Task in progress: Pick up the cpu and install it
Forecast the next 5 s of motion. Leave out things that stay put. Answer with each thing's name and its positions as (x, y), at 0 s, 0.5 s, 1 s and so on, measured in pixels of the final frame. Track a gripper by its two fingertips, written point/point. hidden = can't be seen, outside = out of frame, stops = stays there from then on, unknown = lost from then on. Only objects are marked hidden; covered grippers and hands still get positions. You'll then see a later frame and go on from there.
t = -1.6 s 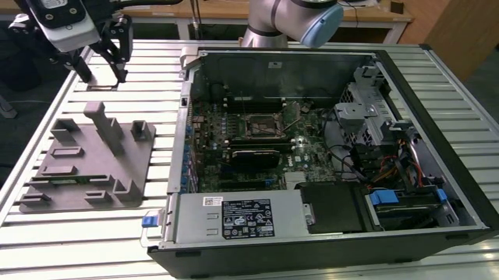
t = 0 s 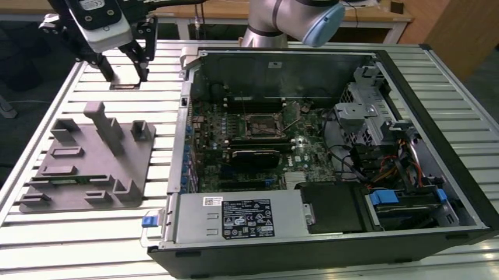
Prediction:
silver square CPU: (126, 77) (134, 77) (143, 77) (152, 76) (163, 76) (175, 76) (187, 76) (201, 76) (217, 76) (228, 76) (241, 76)
gripper: (144, 82)/(115, 82) (150, 81)/(122, 82) (160, 81)/(131, 82) (170, 81)/(142, 82) (181, 81)/(153, 81) (193, 81)/(165, 81) (205, 81)/(178, 81) (217, 81)/(190, 81) (230, 80)/(204, 81) (244, 80)/(217, 81) (257, 80)/(230, 80)

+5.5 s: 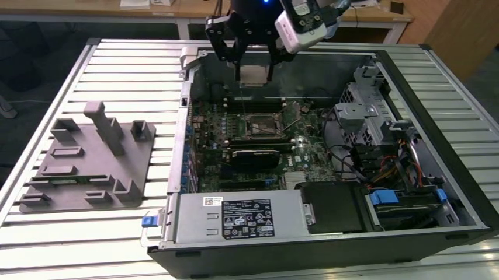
silver square CPU: (253, 76) (260, 76) (263, 78) (264, 80) (264, 83) (265, 87) (265, 90) (265, 92) (266, 94) (266, 96) (267, 99)
gripper: (267, 80)/(241, 80) (275, 80)/(249, 80) (275, 80)/(249, 80) (275, 84)/(250, 84) (276, 87)/(250, 87) (277, 91)/(251, 91) (277, 94)/(252, 94) (277, 96)/(253, 97) (277, 98)/(253, 98) (277, 100)/(253, 100) (277, 103)/(254, 103)

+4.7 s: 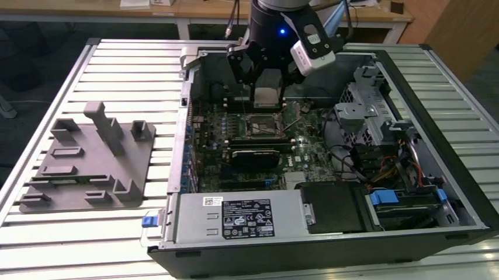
silver square CPU: (267, 97) (267, 100) (267, 102) (268, 105) (268, 107) (268, 108) (268, 109) (268, 110) stops
gripper: (277, 101)/(254, 101) (277, 104)/(254, 104) (277, 107)/(255, 107) (278, 109)/(255, 110) (279, 111)/(257, 111) (279, 112)/(257, 112) (279, 112)/(257, 112) (278, 114)/(257, 114) stops

